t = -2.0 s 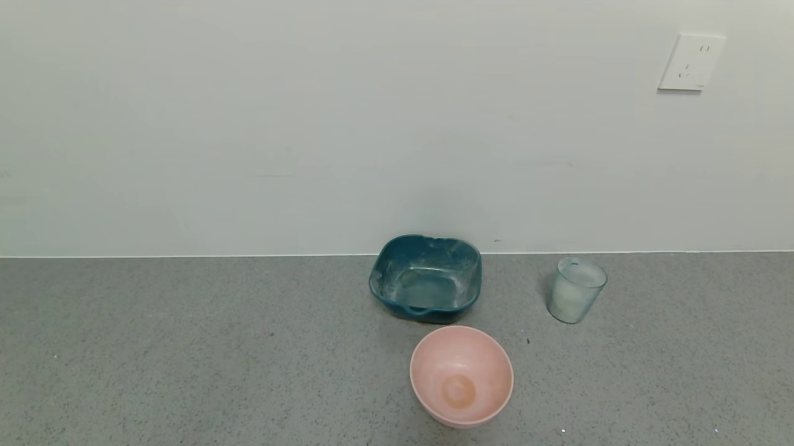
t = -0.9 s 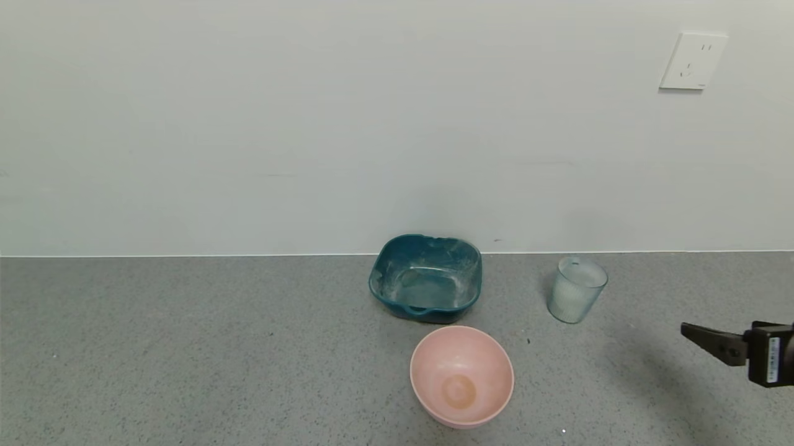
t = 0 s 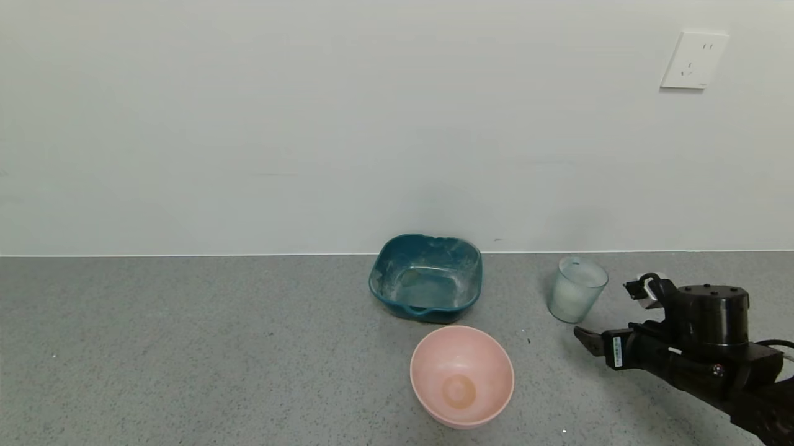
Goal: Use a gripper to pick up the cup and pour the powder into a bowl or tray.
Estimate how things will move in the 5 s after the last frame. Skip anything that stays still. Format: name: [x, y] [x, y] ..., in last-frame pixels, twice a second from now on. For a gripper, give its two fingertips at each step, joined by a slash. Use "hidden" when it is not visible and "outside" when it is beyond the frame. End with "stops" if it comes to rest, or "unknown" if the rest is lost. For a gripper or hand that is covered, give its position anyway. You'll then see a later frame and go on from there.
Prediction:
translucent cup: [577, 290] [577, 290] [577, 290] [577, 290] [577, 290] [577, 290] [578, 289] [578, 289] [579, 285] [572, 269] [559, 245]
robot's right gripper: [582, 332]/[634, 327] [568, 323]/[618, 320] [559, 313]/[606, 309] [557, 301]/[603, 297] [552, 292]/[598, 289] [548, 289]/[593, 285] [552, 289]/[591, 286] [554, 289]/[590, 286] [555, 286]/[592, 282] [553, 279]/[590, 271] [536, 248]/[573, 236]

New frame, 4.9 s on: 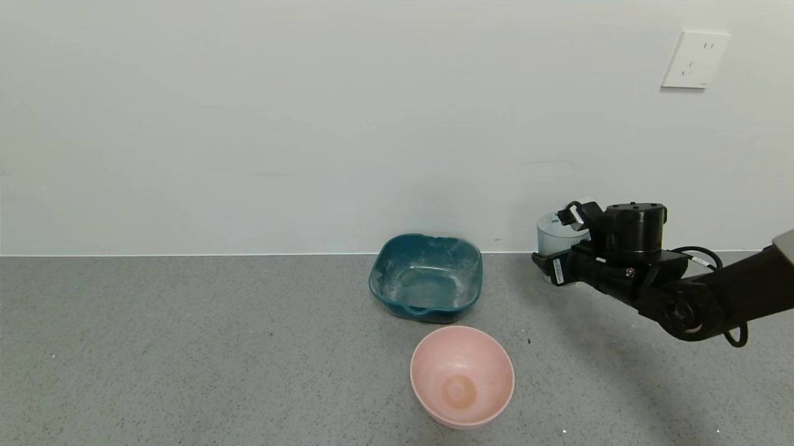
translucent cup: [561, 247] [545, 234] [530, 228] [515, 229] [512, 232] [508, 229] [498, 231] [493, 235] stops
robot's right gripper: [538, 253]/[575, 242] [525, 241]/[561, 222] [516, 240]/[547, 215] [504, 245]/[529, 215] [505, 249]/[524, 215] [501, 244]/[515, 208] [496, 249]/[501, 212] [495, 250]/[494, 214] [495, 252]/[488, 217] stops

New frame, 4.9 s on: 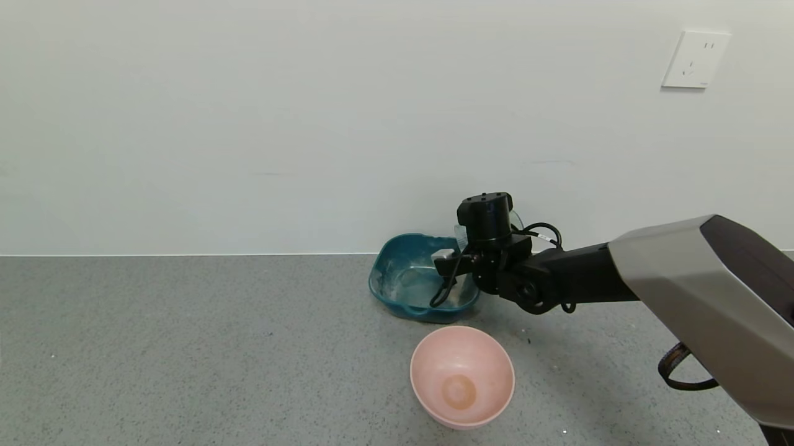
translucent cup: [488, 237] [487, 236] [486, 235] [485, 236] [484, 237] [483, 237] [483, 238] [483, 238] [485, 237] [497, 237] [517, 238]
robot's right gripper: [498, 247]/[486, 212] [499, 246]/[485, 211] [498, 245]/[484, 210] [497, 246]/[483, 211] [497, 247]/[482, 212] [496, 248]/[481, 214] [496, 249]/[480, 215] [496, 249]/[481, 215] [495, 244]/[482, 209] [494, 253]/[494, 216] [499, 247]/[518, 212]

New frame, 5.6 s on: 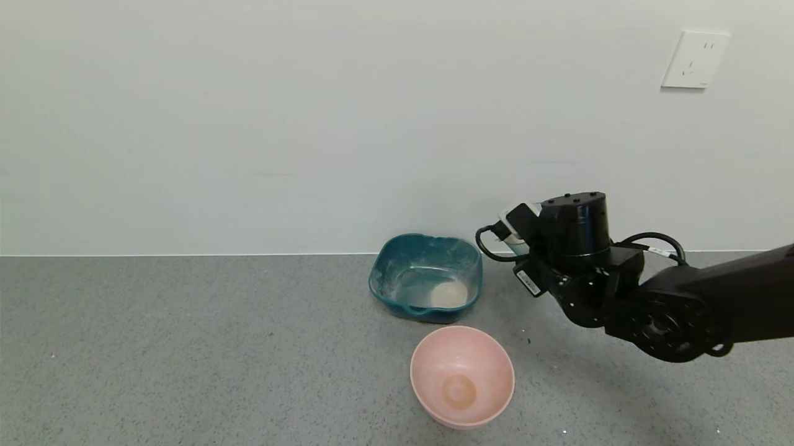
translucent cup: [541, 239] [566, 246] [591, 253] [582, 259] [570, 275] [565, 284] [561, 291] stops
robot's right gripper: [525, 257]/[563, 230] [549, 265]/[595, 250] [560, 256]/[604, 254] [555, 260]/[597, 260] [546, 278]/[585, 275] [541, 289]/[578, 285] [538, 296]/[575, 292] [537, 299]/[575, 294] [535, 301]/[578, 296] [543, 307]/[589, 301] [578, 303]/[633, 294]

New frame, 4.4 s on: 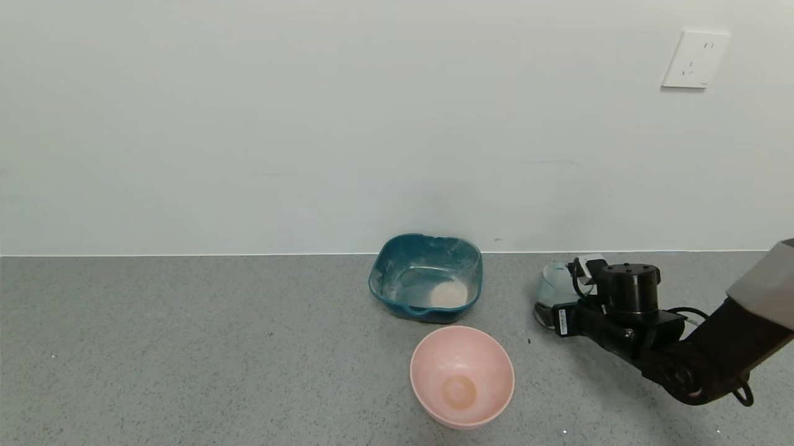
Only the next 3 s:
robot's right gripper: [541, 306]/[586, 300] [567, 304]/[620, 296] [649, 324]/[716, 312] [785, 389]/outside outside outside outside

